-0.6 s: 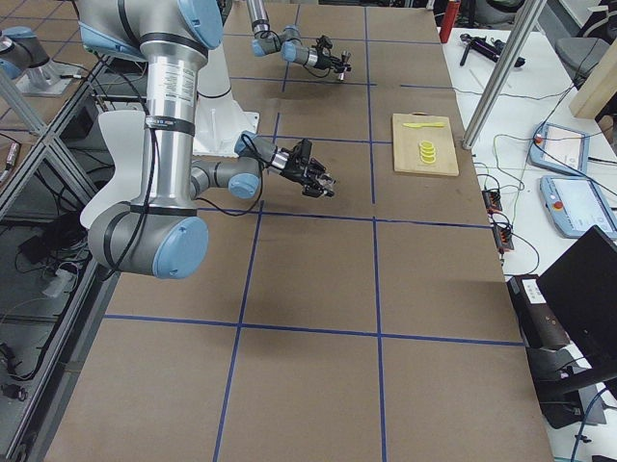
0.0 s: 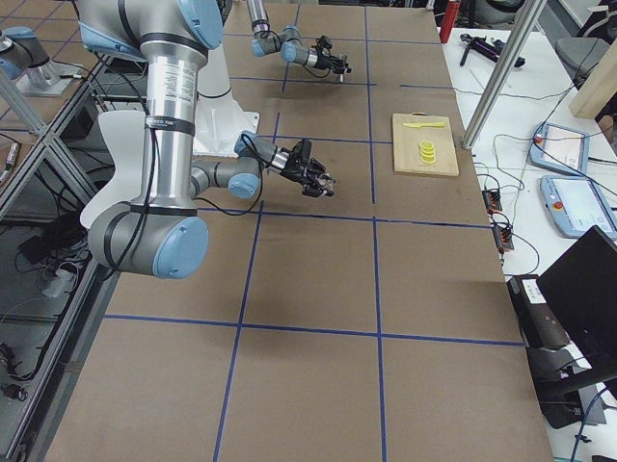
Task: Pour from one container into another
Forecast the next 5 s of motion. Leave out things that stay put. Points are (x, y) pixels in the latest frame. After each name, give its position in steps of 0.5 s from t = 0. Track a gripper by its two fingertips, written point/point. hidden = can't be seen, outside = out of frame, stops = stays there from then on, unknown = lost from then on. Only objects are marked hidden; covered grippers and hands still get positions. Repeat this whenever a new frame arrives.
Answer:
small clear glass cup: (327, 183) (326, 183) (326, 183) (324, 187) (319, 196) (315, 204) (314, 209) (314, 213) stops
robot's left gripper: (348, 68)/(350, 72) (346, 67)/(349, 74) (339, 70)/(343, 80) (333, 68)/(336, 79) (325, 63)/(325, 74) (318, 55)/(315, 65) stops
robot's right gripper: (335, 184)/(333, 195) (335, 184)/(334, 195) (334, 185)/(333, 195) (333, 185)/(332, 195) (332, 190)/(330, 200) (325, 204)/(323, 214) (324, 207)/(322, 218) (324, 210)/(322, 221) (323, 208)/(321, 223) (323, 206)/(320, 223) (319, 198)/(316, 219)

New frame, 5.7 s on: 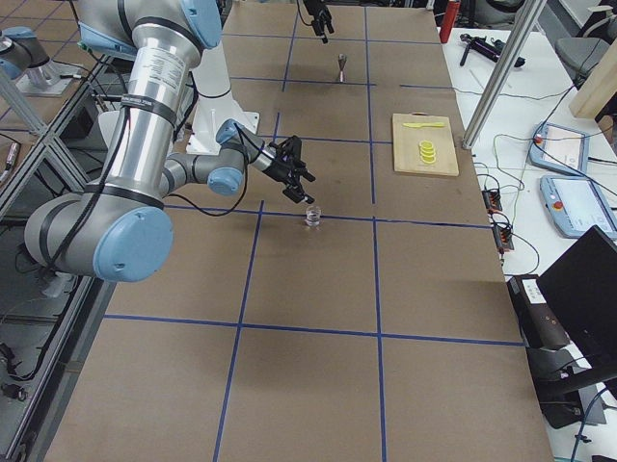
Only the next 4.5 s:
robot's left gripper: (328, 39)/(323, 48) (351, 16)/(344, 27) (366, 1)/(359, 10) outside/(352, 4) outside stops
robot's right gripper: (312, 181)/(311, 201) (335, 208)/(338, 228) (345, 236)/(352, 261) (334, 247)/(338, 275) (338, 253)/(337, 284) (334, 261)/(331, 294) (324, 272)/(322, 306) (327, 295)/(327, 330) (331, 299)/(329, 335) (332, 299)/(329, 335)

